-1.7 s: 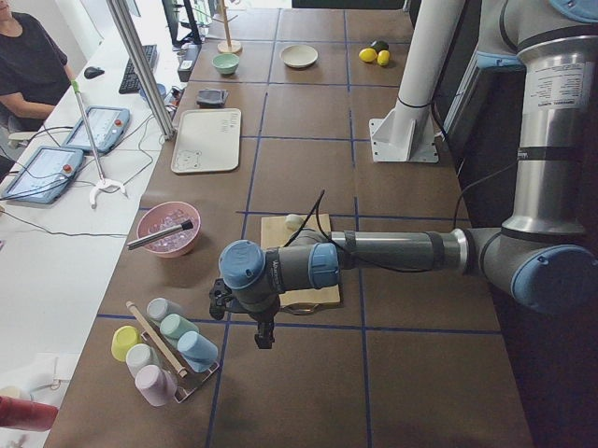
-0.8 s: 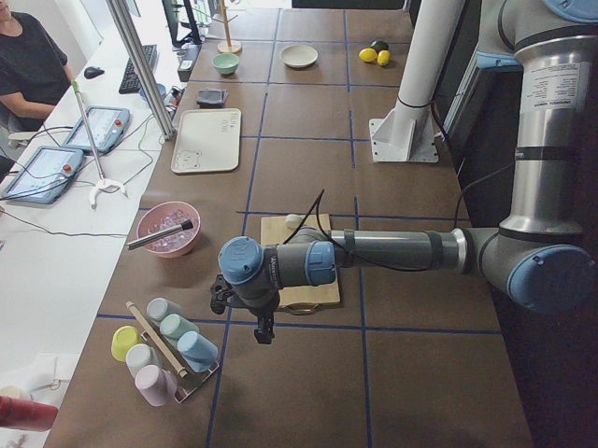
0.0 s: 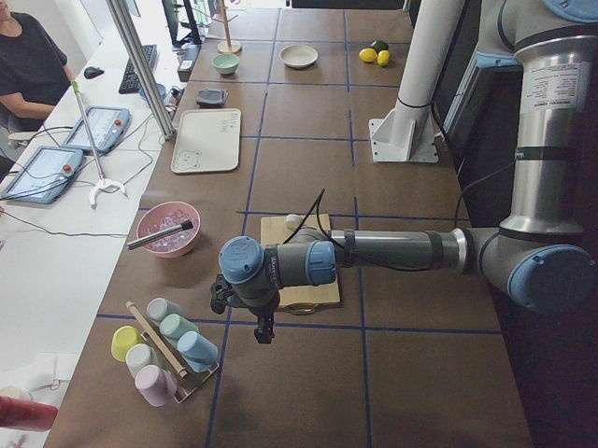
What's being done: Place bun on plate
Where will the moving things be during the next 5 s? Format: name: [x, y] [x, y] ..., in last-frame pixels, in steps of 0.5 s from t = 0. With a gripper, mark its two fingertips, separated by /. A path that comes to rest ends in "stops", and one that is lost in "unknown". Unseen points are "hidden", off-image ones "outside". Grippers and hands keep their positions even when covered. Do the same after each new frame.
cream round plate: [299, 56] [299, 56] [299, 56] [299, 56] [299, 56] [290, 57] [280, 58] [280, 74] [285, 99] [290, 124] [292, 135]
robot's left gripper: [271, 336]/[276, 301] [270, 334]/[275, 300] [268, 330]/[273, 296] [266, 326]/[272, 292] [266, 325]/[272, 291] [265, 324]/[272, 290] [265, 320]/[272, 287] [262, 311]/[270, 279] stops
robot's right gripper: [288, 10]/[287, 4] [285, 29]/[286, 23] [296, 46]/[297, 38] [298, 50]/[299, 43] [299, 50]/[299, 47] [298, 48]/[298, 47] [285, 46]/[285, 46] [279, 76]/[279, 76] [294, 114]/[294, 114] [300, 122]/[300, 122] [299, 121]/[300, 120]

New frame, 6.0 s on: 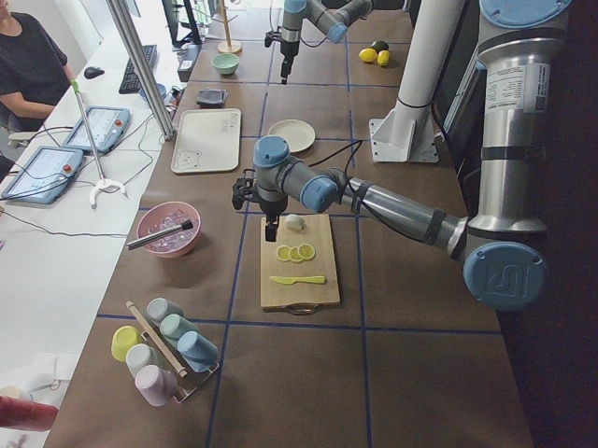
small white bun: [294, 221] [294, 221] [294, 221] [294, 221] [294, 221] [292, 207] [289, 183] [285, 158] [287, 142] [290, 127] [291, 129]
robot's left gripper: [270, 246]/[275, 220] [294, 225]/[295, 203] [299, 226]/[299, 206] [298, 231]/[298, 212] [298, 231]/[298, 216] [298, 227]/[298, 220] [298, 211]/[298, 207] [288, 168]/[288, 164] [288, 136]/[287, 132] [294, 130]/[294, 127] [294, 135]/[294, 132]
robot's right gripper: [286, 87]/[290, 78] [278, 55]/[280, 45] [279, 35]/[279, 26] [280, 29]/[280, 20] [279, 28]/[279, 19] [279, 27]/[279, 18] [278, 24]/[278, 15] [281, 17]/[282, 7] [290, 4]/outside outside outside

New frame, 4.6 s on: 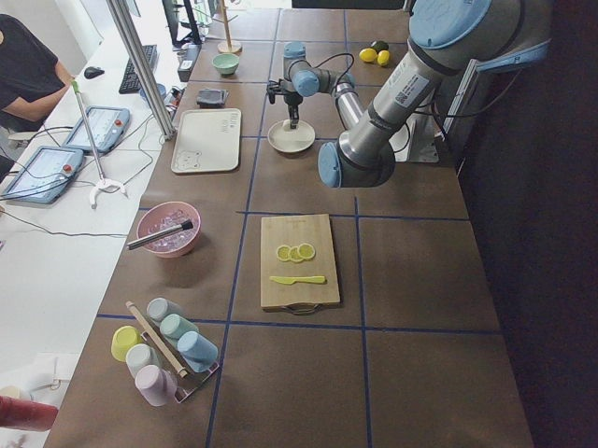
small white bun: [291, 125] [291, 130] [291, 135] stops
robot's left gripper: [294, 130]/[294, 127] [294, 136]/[293, 133] [294, 140]/[292, 132] [287, 131]/[285, 118] [271, 155]/[275, 139] [244, 213]/[255, 192] [236, 294]/[250, 264] [247, 339]/[257, 303] [259, 353]/[265, 316] [261, 343]/[267, 308] [260, 338]/[267, 303]

